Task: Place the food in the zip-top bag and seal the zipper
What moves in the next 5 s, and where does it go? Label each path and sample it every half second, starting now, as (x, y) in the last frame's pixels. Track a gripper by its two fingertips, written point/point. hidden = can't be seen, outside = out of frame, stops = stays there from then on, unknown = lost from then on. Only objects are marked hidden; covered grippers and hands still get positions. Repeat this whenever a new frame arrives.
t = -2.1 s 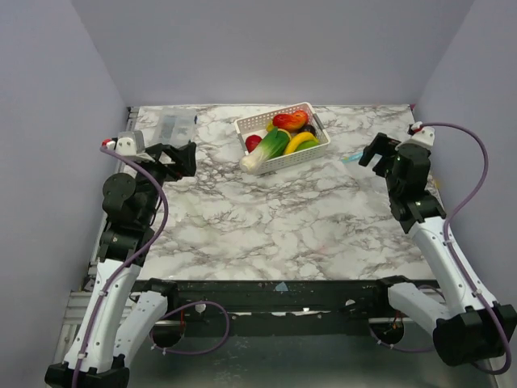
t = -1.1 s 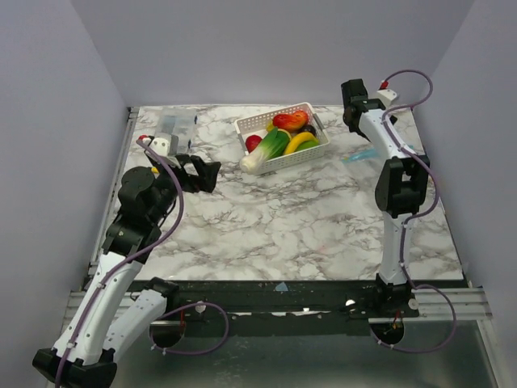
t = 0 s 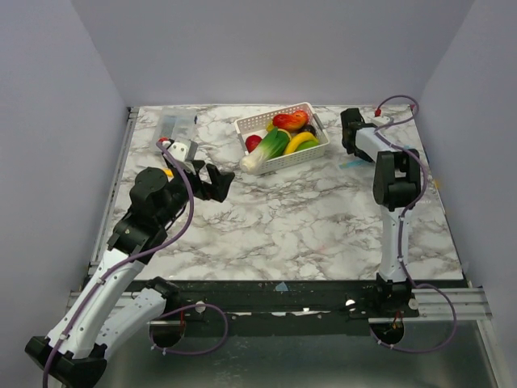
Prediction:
clear zip-top bag with blue zipper: (384, 185) (384, 189) (377, 193) (368, 192) (366, 192) (366, 192) (365, 194) (363, 199) stops
robot's left gripper: (207, 162)/(234, 173) (213, 166)/(240, 175) (238, 179)/(260, 187) (292, 203)/(308, 206) (333, 175)/(348, 175) (337, 173)/(345, 172) (344, 171)/(344, 171) (343, 178)/(343, 178) (345, 178)/(345, 178) (341, 181)/(341, 181) (339, 176)/(339, 176)
robot's right gripper: (376, 159)/(378, 160) (370, 166)/(370, 166) (354, 192)/(354, 192) (350, 188)/(350, 188) (348, 186)/(348, 186) (348, 185)/(348, 185) (347, 186)/(348, 186) (347, 173)/(361, 177) (348, 177)/(357, 179) (347, 173)/(351, 173) (356, 173)/(356, 173)

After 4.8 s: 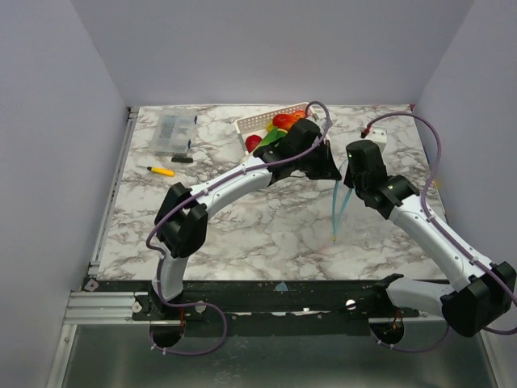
clear zip-top bag with blue zipper: (361, 203) (359, 200) (353, 200) (355, 205) (355, 205) (354, 205) (350, 199) (356, 201) stops
robot's left gripper: (340, 177)/(340, 177) (335, 175)/(335, 175) (330, 174)/(330, 174) (329, 189)/(329, 189) (331, 186)/(331, 186) (316, 207)/(328, 205) (315, 190)/(315, 190) (311, 189)/(326, 191) (274, 126)/(297, 139) (270, 118)/(289, 136) (267, 133)/(282, 149)
robot's right gripper: (352, 172)/(356, 172) (367, 167)/(367, 167) (358, 168)/(358, 168) (347, 178)/(362, 182) (354, 194)/(354, 194) (352, 185)/(352, 185) (359, 180)/(359, 180) (356, 187)/(356, 187) stops

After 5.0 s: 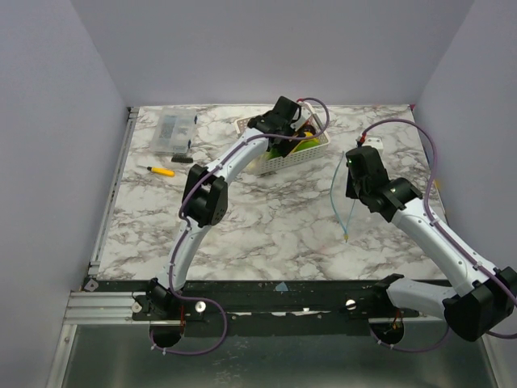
clear zip-top bag with blue zipper: (357, 200) (355, 196) (344, 192) (321, 187) (307, 189) (299, 191) (294, 192) (293, 192) (294, 187) (293, 180) (289, 174)
green and white bok choy: (266, 150) (266, 149) (276, 116) (300, 139) (321, 171) (336, 168) (344, 171) (336, 185) (327, 186) (318, 181) (308, 179)
robot's left gripper: (267, 133)/(283, 149) (274, 138)/(275, 140) (286, 96)/(288, 98) (295, 122)/(296, 124) (317, 158)/(317, 161) (336, 152)/(335, 155) (342, 157)/(341, 160) (339, 177)/(338, 180) (327, 181)/(326, 183) (319, 160)/(319, 162) (295, 136)/(310, 161)
robot's right gripper: (355, 185)/(355, 185) (353, 181)/(353, 181) (342, 178)/(342, 178) (321, 174)/(321, 174) (306, 176)/(306, 176) (296, 177)/(296, 177) (293, 178)/(293, 178) (292, 179)/(292, 179) (292, 176)/(292, 176) (290, 163)/(290, 163) (293, 156)/(293, 156)

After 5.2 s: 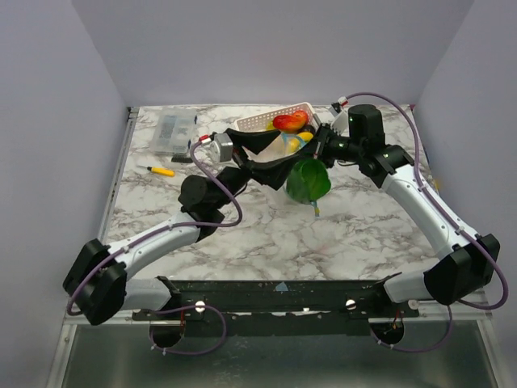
clear zip-top bag with blue zipper: (288, 171) (290, 168) (290, 173) (294, 176) (302, 185) (316, 201) (304, 196) (286, 194) (286, 195) (287, 196) (290, 196)
green and white bok choy: (304, 179) (301, 187) (297, 192) (300, 196) (305, 199) (318, 207) (305, 193) (286, 193) stops
robot's left gripper: (280, 132)/(299, 153) (267, 155)/(280, 161) (277, 163)/(289, 167) (280, 166)/(296, 172) (290, 182)/(290, 182) (309, 191)/(309, 191) (296, 187)/(296, 187) (270, 188)/(270, 188) (270, 186)/(270, 186) (269, 186)/(269, 186) (274, 190)/(275, 190)
robot's right gripper: (292, 158)/(292, 158) (292, 159)/(292, 159) (291, 161)/(291, 161) (291, 162)/(291, 162) (306, 162)/(306, 162) (318, 174)/(318, 174) (297, 163)/(297, 163) (286, 177)/(299, 175) (293, 178)/(312, 175) (306, 194)/(306, 194) (317, 182)/(317, 182)

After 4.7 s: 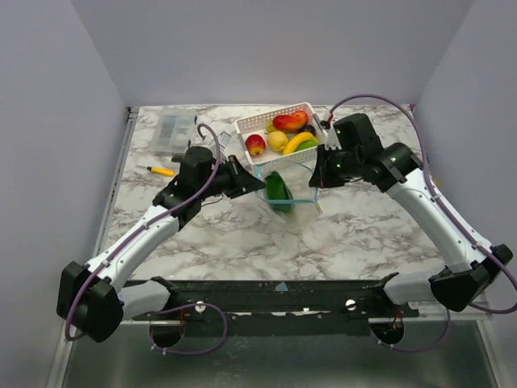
clear zip-top bag with blue zipper: (288, 196) (291, 196) (296, 197) (299, 201) (298, 199) (293, 193) (289, 189) (288, 189) (285, 189) (247, 192) (220, 194)
green and white bok choy: (280, 195) (285, 196) (293, 198) (298, 202) (298, 204) (292, 196) (288, 190) (287, 190) (284, 189) (238, 193) (209, 200)
robot's left gripper: (265, 184)/(265, 184) (274, 190)/(274, 190) (269, 186)/(269, 186) (272, 184)/(272, 184) (273, 186)/(273, 186) (263, 203)/(274, 199) (261, 200)/(272, 192) (264, 194)/(273, 183) (267, 189)/(270, 186) (230, 176)/(230, 176) (207, 181)/(207, 181)
robot's right gripper: (311, 183)/(311, 183) (314, 189)/(314, 189) (312, 183)/(312, 183) (306, 189)/(315, 188) (301, 173)/(304, 173) (296, 166)/(296, 166) (295, 166)/(295, 166) (294, 166)/(294, 166) (290, 167)/(290, 167) (269, 166)/(270, 166) (240, 145)/(254, 144)

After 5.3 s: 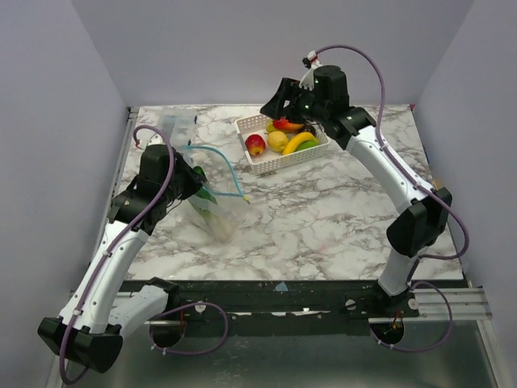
white perforated basket: (282, 138) (282, 138) (284, 140) (286, 143) (286, 146) (286, 147) (285, 149) stops
red apple: (255, 145) (255, 145) (257, 146) (260, 149) (261, 151) (260, 152) (262, 156) (265, 162) (268, 167) stops
yellow lemon: (278, 141) (278, 141) (279, 143) (280, 147) (281, 148) (281, 149) (280, 150) (279, 151) stops
yellow banana: (299, 141) (299, 141) (299, 145) (298, 150) (298, 153) (297, 154) (296, 156) (295, 158) (294, 160) stops
red-orange mango: (290, 121) (290, 121) (291, 124) (292, 127) (292, 129) (290, 131) (289, 132) stops
green star fruit: (306, 146) (306, 146) hidden hidden hidden hidden (306, 159) (304, 161) stops
small yellow-green pear: (273, 127) (273, 127) (276, 129) (279, 132) (279, 134) (277, 136) (276, 137) stops
robot's right gripper: (260, 112)/(276, 114) (270, 118)/(290, 123) (282, 143)/(301, 149) (289, 149)/(310, 155) (295, 138)/(312, 149) (300, 141)/(312, 150) (310, 144)/(310, 145) (298, 135)/(310, 144) (293, 144)/(303, 152) (293, 148)/(299, 153) (288, 153)/(294, 157)

